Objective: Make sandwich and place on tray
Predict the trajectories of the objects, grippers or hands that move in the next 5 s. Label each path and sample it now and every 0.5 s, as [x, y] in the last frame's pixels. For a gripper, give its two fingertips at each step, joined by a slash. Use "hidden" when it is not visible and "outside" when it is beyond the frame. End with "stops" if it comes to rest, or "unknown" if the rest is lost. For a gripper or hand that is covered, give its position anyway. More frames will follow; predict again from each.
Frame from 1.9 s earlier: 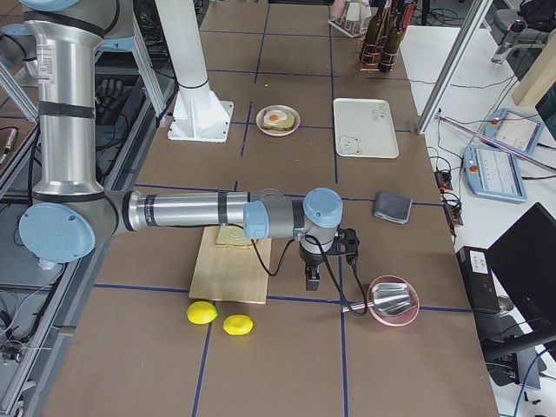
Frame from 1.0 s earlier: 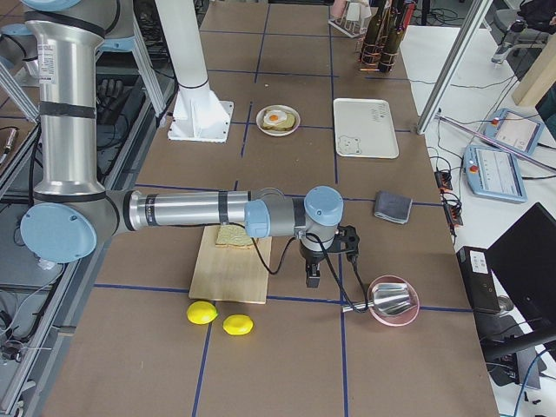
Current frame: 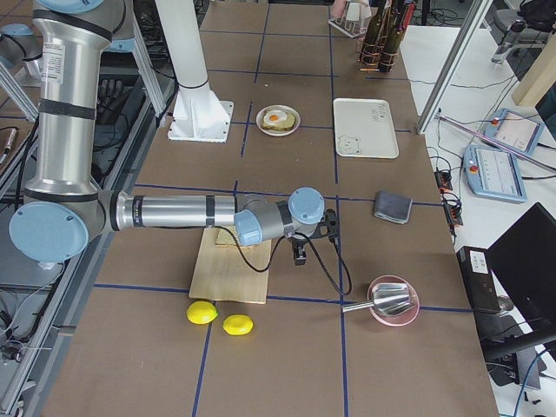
plain bread slice: [235, 235] [235, 235] [235, 235] [235, 235] [235, 235] [235, 235] [242, 219] [249, 203] [257, 187] [274, 130] [278, 114]
robot's right gripper: [293, 230]/[297, 257] [276, 222]/[276, 247] [252, 226]/[251, 248] [243, 231]/[241, 253] [239, 234]/[237, 250] [237, 237]/[235, 247] [236, 240]/[236, 242] [236, 231]/[235, 233] [251, 198]/[250, 199] [272, 141]/[272, 142] [271, 114]/[271, 115]

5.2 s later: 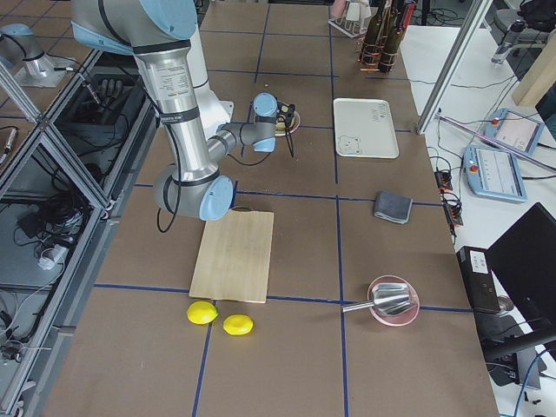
robot's left gripper: outside outside outside outside [311, 32]/[310, 37] [283, 79]/[285, 82] [273, 96]/[275, 100] [272, 101]/[273, 105] [274, 106]/[275, 109] stops
robot's right gripper: [271, 115]/[271, 116] [273, 116]/[273, 117] [274, 120]/[273, 121] [275, 114]/[273, 125] [287, 109]/[283, 130] [307, 127]/[301, 147] [309, 131]/[305, 152] stops

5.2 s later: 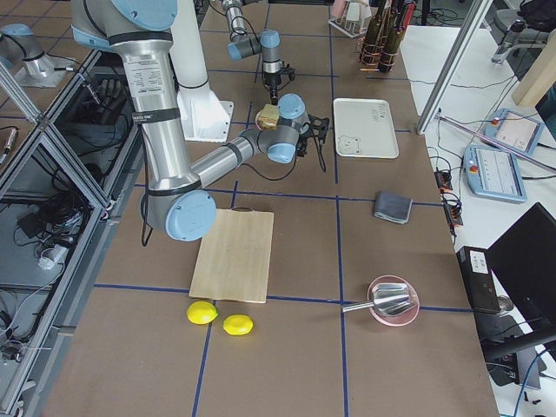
plain bread slice: [278, 114] [282, 112] [295, 110] [325, 110] [348, 115] [365, 119] stops
round white plate: [277, 121] [281, 119] [293, 117] [323, 116] [346, 121] [363, 125] stops
bread slice with fried egg: [277, 120] [281, 118] [293, 116] [323, 116] [346, 120] [363, 124] stops
robot's left gripper: [275, 111]/[275, 111] [276, 110]/[276, 110] [284, 107]/[284, 107] [310, 107]/[311, 107] [339, 113]/[340, 113] [345, 117]/[346, 117] [347, 118]/[347, 118] [344, 118]/[349, 118] [339, 107]/[343, 107] [318, 80]/[321, 80] [309, 43]/[310, 45]
robot's right gripper: [309, 132]/[304, 153] [308, 131]/[304, 152] [306, 132]/[301, 153] [301, 135]/[296, 156] [298, 136]/[292, 157] [297, 136]/[292, 157] [297, 136]/[292, 157] [297, 136]/[292, 157] [297, 135]/[292, 156] [303, 148]/[297, 170] [305, 192]/[305, 215]

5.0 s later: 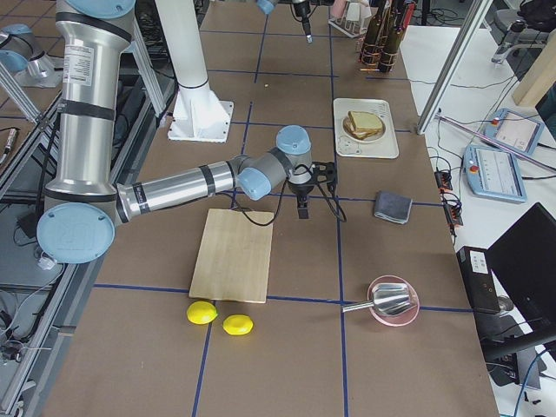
robot's left gripper: [309, 42]/[310, 44] [314, 4]/[308, 12] outside outside outside outside outside outside outside stops
robot's right gripper: [305, 193]/[305, 216] [294, 224]/[298, 251] [292, 229]/[296, 256] [291, 230]/[296, 258] [292, 232]/[296, 260] [292, 237]/[297, 265] [295, 239]/[300, 267] [298, 236]/[303, 264] stops

